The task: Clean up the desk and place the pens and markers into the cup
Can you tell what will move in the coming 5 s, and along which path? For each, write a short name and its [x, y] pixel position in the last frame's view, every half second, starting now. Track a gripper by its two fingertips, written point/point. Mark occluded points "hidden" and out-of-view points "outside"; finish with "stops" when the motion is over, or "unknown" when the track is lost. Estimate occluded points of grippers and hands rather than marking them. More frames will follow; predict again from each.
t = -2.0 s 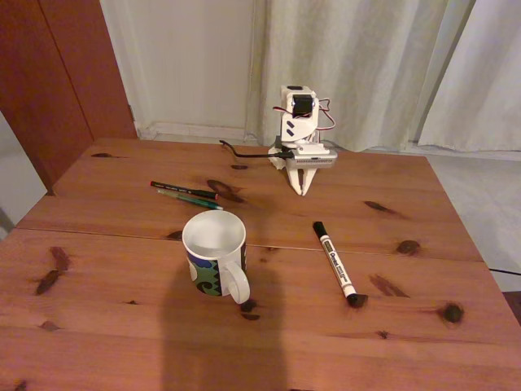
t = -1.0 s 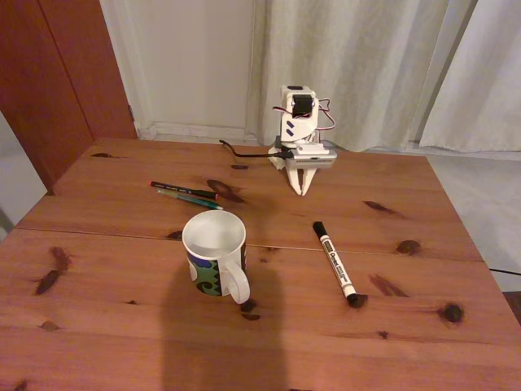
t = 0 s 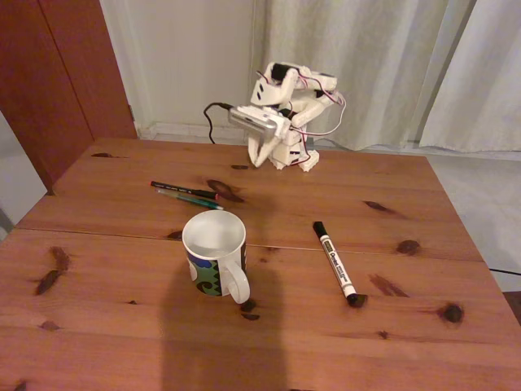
teal mechanical pencil: [190, 200] [190, 200] [190, 200] [190, 200] [190, 200] [190, 200] [190, 200] [187, 204] [184, 208] stops
gripper: [253, 166]/[253, 166] [228, 161]/[228, 161] [191, 175]/[192, 175] [193, 189]/[193, 189] [195, 192]/[198, 187] [197, 194]/[200, 188] [192, 200]/[196, 194] [190, 198]/[193, 192] [193, 201]/[196, 195] [192, 201]/[195, 195] [191, 198]/[192, 197]

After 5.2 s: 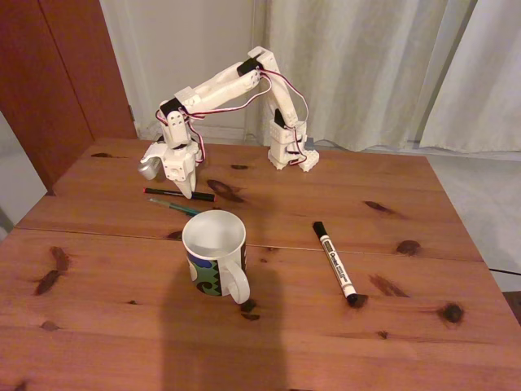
black pen with red end: [180, 195] [209, 205] [220, 210] [231, 215] [239, 218] [239, 218] [239, 218] [239, 218] [239, 218] [235, 215] [227, 210]
teal mechanical pencil: [182, 209] [179, 210] [179, 210] [179, 210] [179, 210] [179, 210] [179, 210] [179, 210] [179, 210] [165, 223] [141, 246]
gripper: [191, 198]/[192, 196] [201, 183]/[201, 182] [218, 178]/[218, 178] [209, 197]/[210, 197] [209, 206]/[209, 206] [224, 210]/[224, 207] [226, 212]/[227, 206] [228, 216]/[229, 210] [228, 223]/[228, 216] [228, 223]/[228, 221] [219, 216]/[219, 215]

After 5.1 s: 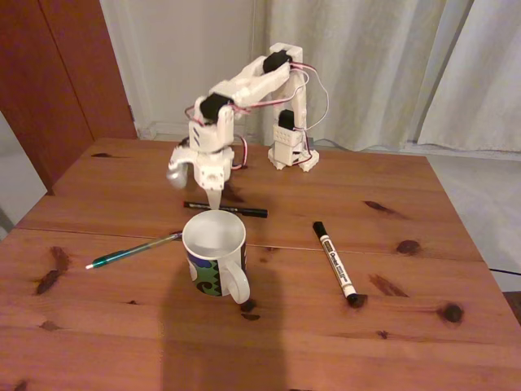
black pen with red end: [225, 209] [207, 187] [190, 169] [198, 170] [205, 173] [209, 180] [209, 188] [191, 201] [180, 209] [180, 216] [188, 224]
gripper: [216, 212]/[216, 210] [197, 190]/[197, 189] [176, 167]/[177, 167] [189, 172]/[190, 172] [180, 165]/[180, 165] [186, 181]/[185, 181] [208, 196]/[207, 195] [182, 205]/[181, 204] [170, 213]/[169, 212] [175, 221]/[174, 220] [186, 232]/[185, 231]

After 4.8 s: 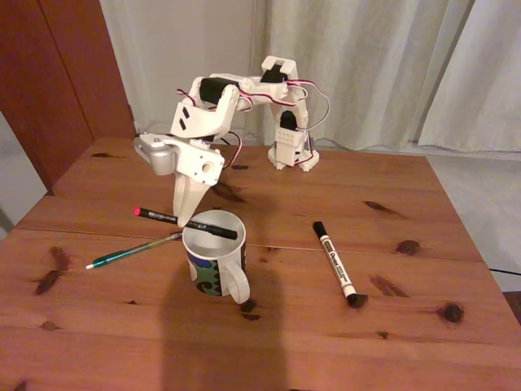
black pen with red end: [186, 223] [191, 225] [197, 226] [200, 227] [200, 227] [199, 232] [196, 239] stops
gripper: [182, 229]/[181, 227] [187, 233]/[186, 231] [180, 231]/[174, 222] [160, 203]/[157, 197] [128, 171]/[134, 168] [160, 213]/[161, 205] [178, 230]/[177, 221] [180, 233]/[179, 223] [159, 217]/[159, 207] [152, 216]/[151, 207] [141, 231]/[139, 220]

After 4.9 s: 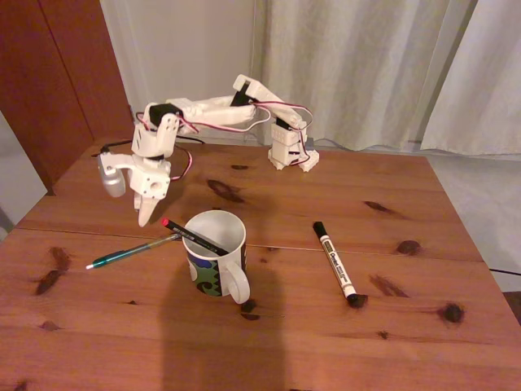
teal mechanical pencil: [136, 250] [136, 250] [136, 250] [136, 249] [138, 245] [144, 233] [158, 217] [177, 198] [190, 191] [199, 173] [187, 158]
gripper: [141, 227]/[139, 216] [143, 238]/[141, 228] [148, 244]/[146, 233] [154, 250]/[152, 239] [154, 249]/[154, 247] [155, 246]/[154, 244] [183, 208]/[182, 206] [201, 201]/[201, 199] [213, 197]/[213, 196] [220, 179]/[219, 178] [211, 166]/[210, 165]

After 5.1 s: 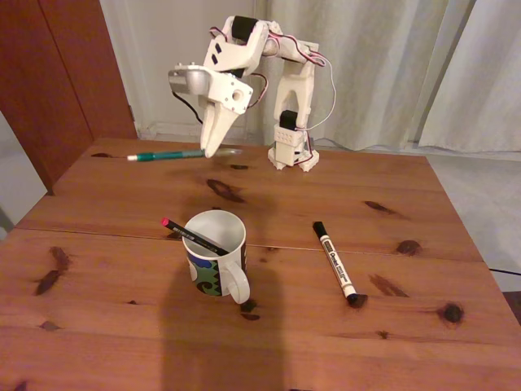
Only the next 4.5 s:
teal mechanical pencil: [185, 155] [177, 153] [183, 156] [181, 158] [169, 166] [162, 187] [176, 204] [180, 212] [181, 218] [180, 225]
gripper: [207, 161]/[206, 160] [199, 161]/[198, 160] [206, 161]/[204, 160] [202, 166]/[200, 165] [190, 172]/[188, 172] [183, 198]/[181, 198] [197, 212]/[195, 212] [203, 221]/[201, 220] [203, 228]/[201, 228] [201, 230]/[198, 229]

